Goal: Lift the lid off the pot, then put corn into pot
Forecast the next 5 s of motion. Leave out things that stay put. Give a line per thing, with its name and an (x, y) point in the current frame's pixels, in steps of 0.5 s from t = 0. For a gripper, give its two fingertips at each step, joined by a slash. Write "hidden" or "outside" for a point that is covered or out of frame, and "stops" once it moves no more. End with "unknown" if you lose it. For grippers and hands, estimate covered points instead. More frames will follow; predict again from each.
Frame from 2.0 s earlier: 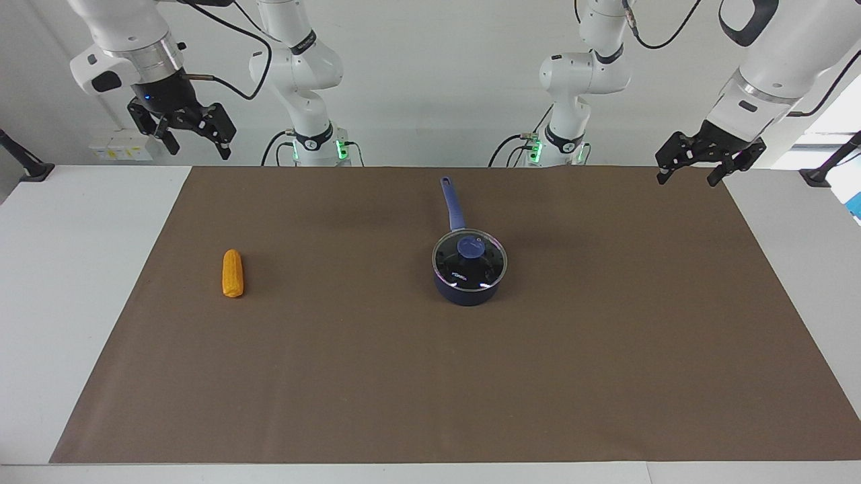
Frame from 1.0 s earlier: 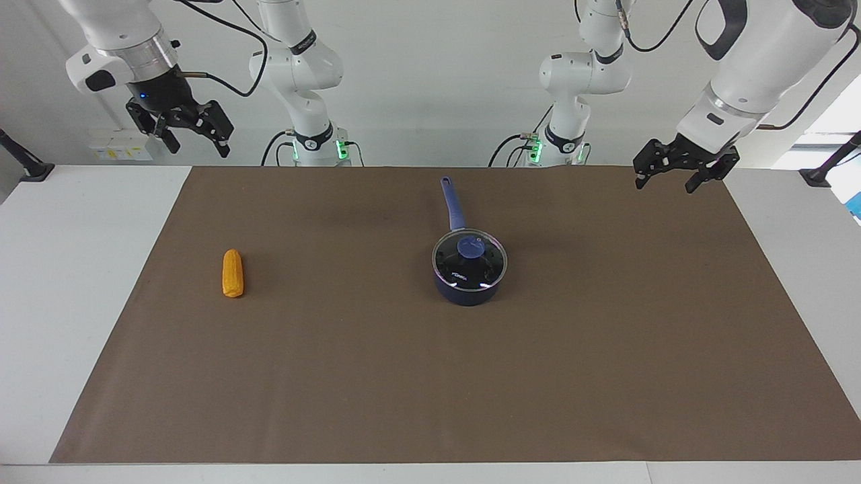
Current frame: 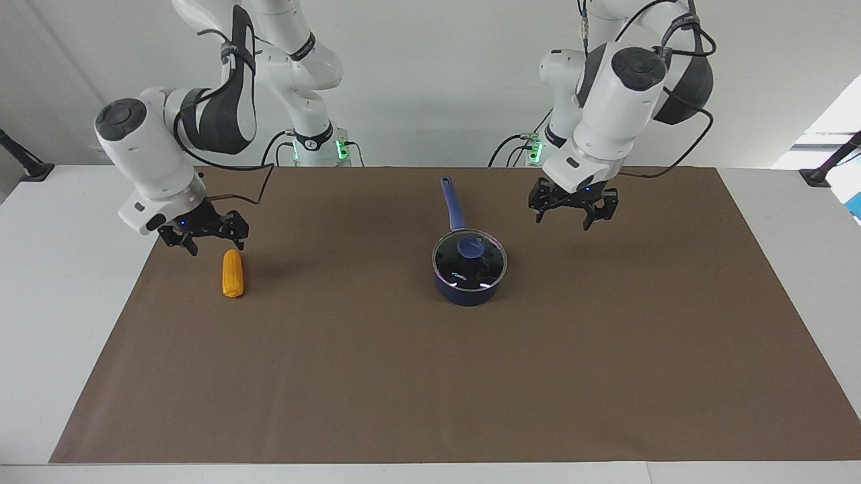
yellow corn cob: (233, 273) (233, 273) (233, 273) (232, 274) (230, 277) (231, 276) (237, 232) (284, 227) (350, 239) (441, 261) (454, 263)
glass lid with blue knob: (470, 258) (470, 258) (470, 258) (470, 258) (470, 258) (470, 258) (492, 259) (538, 267) (592, 277) (651, 277) (657, 278)
robot's left gripper: (539, 221)/(583, 228) (481, 249)/(521, 251) (459, 254)/(497, 254) (451, 253)/(488, 253) (451, 252)/(488, 252) (458, 254)/(483, 254) (474, 251)/(500, 249) (539, 262)/(565, 259) (613, 272)/(639, 270) (647, 273)/(671, 270) (638, 280)/(666, 277)
robot's right gripper: (196, 254)/(239, 249) (205, 280)/(244, 271) (214, 281)/(251, 271) (226, 280)/(244, 275) (221, 284)/(236, 280) (223, 264)/(239, 262) (222, 224)/(240, 222) (294, 224)/(311, 224) (378, 245)/(394, 246) (439, 263)/(455, 263) (459, 261)/(474, 260)

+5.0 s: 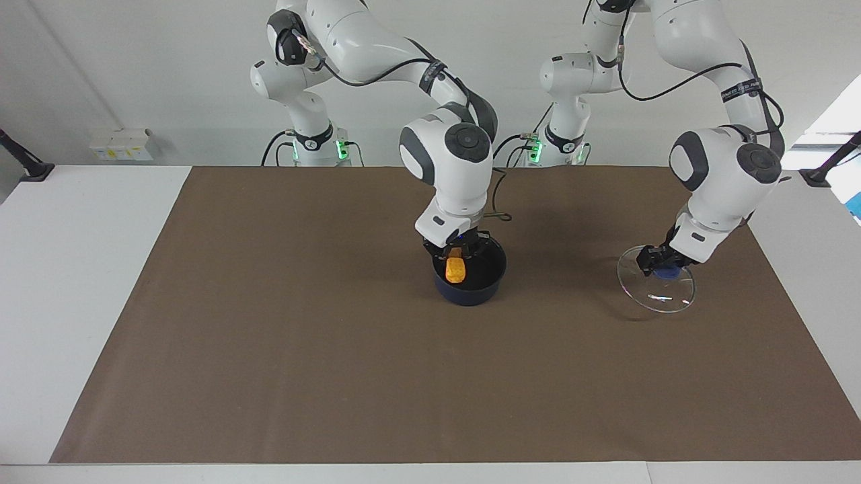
robot's left gripper: (637, 280)/(667, 276) (642, 280)/(679, 275) (650, 260)/(689, 256) (663, 223)/(707, 222) (664, 191)/(709, 192) (666, 182)/(712, 183) stops
robot's right gripper: (459, 262)/(474, 261) (461, 269)/(475, 268) (453, 268)/(479, 267) (419, 259)/(459, 260) (330, 238)/(375, 242) (253, 185)/(301, 190) (191, 142)/(240, 147) (197, 152)/(246, 153) (203, 149)/(251, 151) (199, 149)/(246, 151) (193, 149)/(241, 152)

